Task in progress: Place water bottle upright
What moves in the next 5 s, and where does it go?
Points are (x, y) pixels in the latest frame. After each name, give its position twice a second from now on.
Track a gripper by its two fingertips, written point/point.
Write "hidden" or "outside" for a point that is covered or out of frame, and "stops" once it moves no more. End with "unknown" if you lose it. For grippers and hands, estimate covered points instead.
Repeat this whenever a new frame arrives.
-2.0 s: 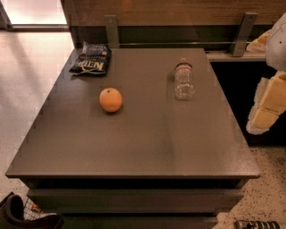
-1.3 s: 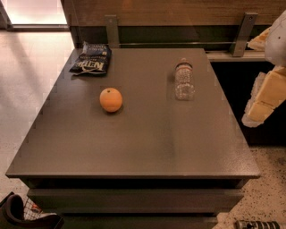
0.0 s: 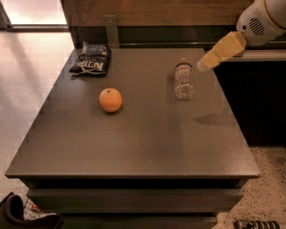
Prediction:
robot gripper with yellow fingers: (202, 67)/(237, 44) (197, 62)/(236, 47) (192, 57)/(236, 50) (187, 53)/(235, 52) (179, 50)/(230, 50) (171, 51)/(223, 51) (165, 59)/(217, 58) (160, 67)/(212, 65) (157, 72)/(210, 69) (166, 78)/(200, 74) (171, 77)/(193, 73)

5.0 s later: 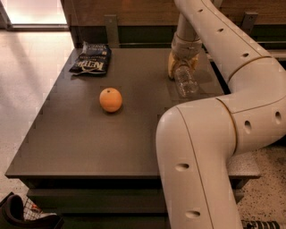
clear plastic water bottle: (185, 78) (185, 77) (187, 75) (197, 58) (209, 42) (207, 30) (203, 26) (199, 32) (193, 38) (188, 46) (186, 50)
robot gripper with yellow fingers: (171, 77)/(193, 73) (173, 76)/(193, 72) (174, 74)/(194, 69) (183, 56)/(203, 51) (192, 40)/(212, 34) (190, 29)/(208, 20) (188, 24)/(203, 13) (185, 31)/(198, 18) (181, 39)/(192, 25) (177, 46)/(189, 32) (176, 50)/(188, 36)

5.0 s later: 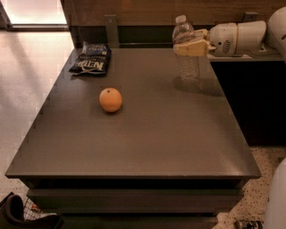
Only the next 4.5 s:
clear plastic water bottle: (186, 50) (182, 53) (175, 53) (173, 53) (177, 54) (178, 58) (179, 62) (178, 62) stops
robot gripper with yellow fingers: (176, 50)/(188, 36) (171, 52)/(182, 38) (166, 52)/(176, 39) (164, 52)/(174, 39) (167, 52)/(178, 40) (168, 56)/(180, 45) (170, 60)/(182, 49) (169, 60)/(181, 50) (168, 60)/(181, 50) (166, 64)/(179, 50)

